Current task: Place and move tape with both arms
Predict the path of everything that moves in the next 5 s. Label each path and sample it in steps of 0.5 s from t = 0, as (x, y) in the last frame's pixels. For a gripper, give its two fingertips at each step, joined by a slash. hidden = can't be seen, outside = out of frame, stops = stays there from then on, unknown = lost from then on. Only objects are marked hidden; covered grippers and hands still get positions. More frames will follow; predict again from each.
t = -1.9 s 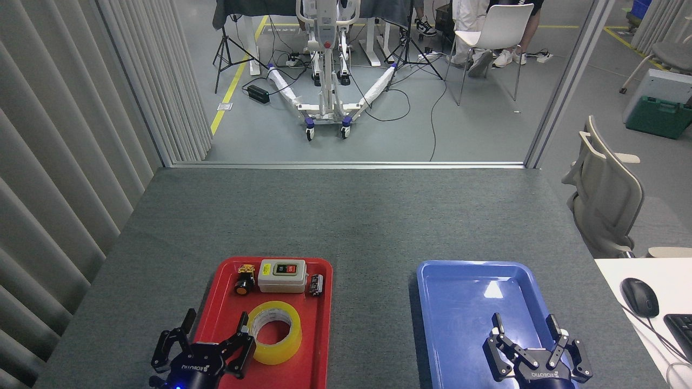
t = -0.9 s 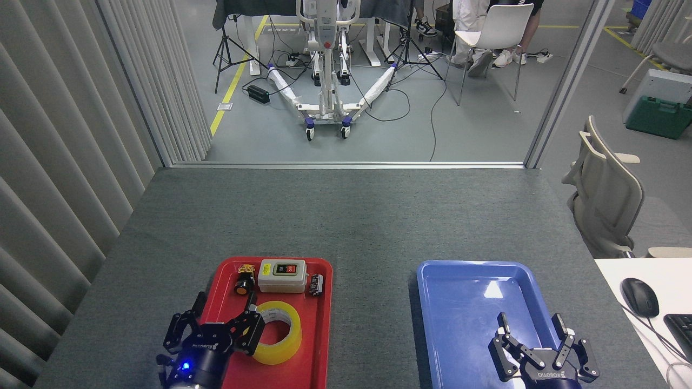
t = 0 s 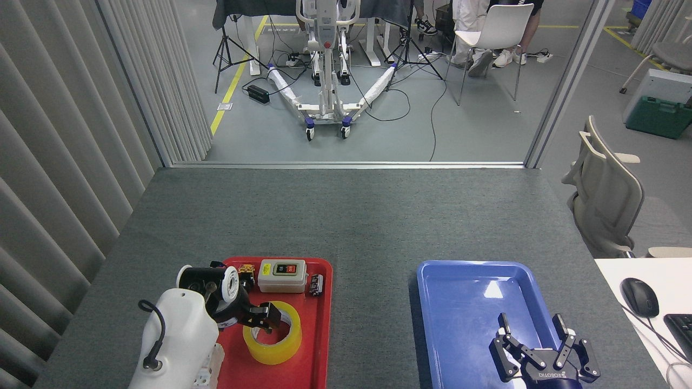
yellow tape roll: (272, 332) (272, 332) (272, 332) (273, 332) (281, 328) (337, 308) (389, 309) (399, 314) (402, 320) (407, 330) (414, 335)
robot's left gripper: (225, 325)/(269, 326) (227, 323)/(266, 323) (228, 322)/(263, 323) (242, 325)/(260, 326) (261, 324)/(261, 324) (329, 296)/(329, 296) (391, 302)/(391, 302) (401, 308)/(401, 308) (404, 313)/(404, 313) (407, 317)/(407, 317) (416, 334)/(417, 334)
robot's right gripper: (554, 314)/(503, 314) (554, 315)/(503, 315) (553, 315)/(502, 315) (553, 315)/(502, 315) (553, 315)/(502, 315) (553, 315)/(502, 316) (526, 311)/(480, 327) (502, 330)/(469, 371) (459, 337)/(428, 383) (411, 345)/(394, 371) (400, 358)/(400, 358)

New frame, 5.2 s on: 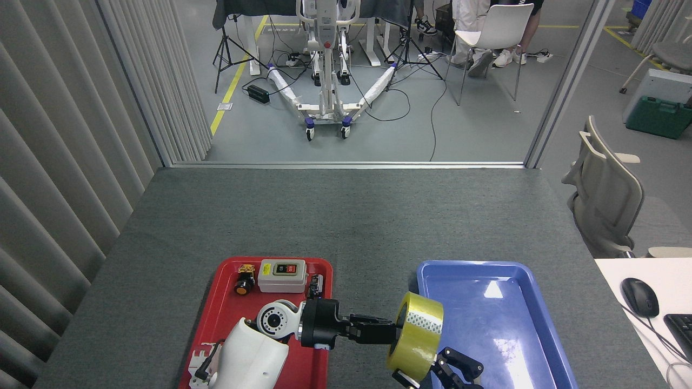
yellow tape roll: (416, 336) (479, 309) (504, 299) (495, 310) (484, 328) (488, 339) (499, 348) (496, 347) (490, 345) stops
robot's left gripper: (412, 330)/(418, 336) (397, 301)/(404, 313) (305, 265)/(325, 264) (228, 263)/(272, 267) (219, 270)/(265, 272) (222, 273)/(267, 273) (224, 273)/(267, 270) (224, 272)/(267, 269) (227, 271)/(270, 269) (237, 262)/(280, 263) (233, 261)/(276, 262)
robot's right gripper: (404, 356)/(404, 356) (458, 326)/(458, 326) (492, 295)/(492, 295) (469, 307)/(468, 307) (465, 317)/(465, 317) (466, 337)/(466, 337) (479, 339)/(479, 339) (487, 340)/(467, 333) (503, 340)/(460, 327) (510, 316)/(467, 304) (548, 259)/(501, 257)

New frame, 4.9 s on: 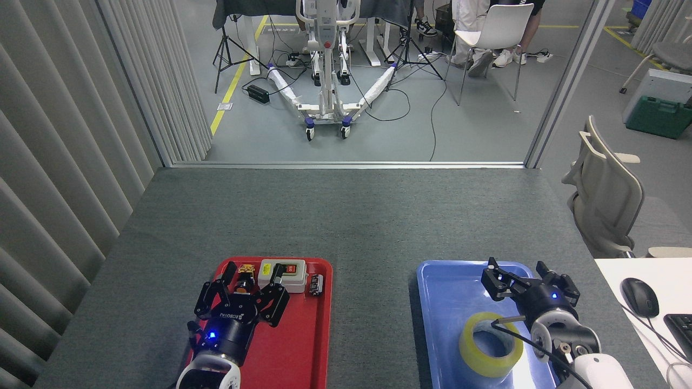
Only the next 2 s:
robot's left gripper: (234, 262)/(276, 263) (219, 259)/(264, 264) (184, 272)/(233, 276) (183, 278)/(232, 280) (179, 290)/(228, 292)
robot's right gripper: (537, 264)/(493, 261) (557, 268)/(507, 266) (535, 276)/(488, 273) (526, 284)/(481, 283) (530, 297)/(483, 296)

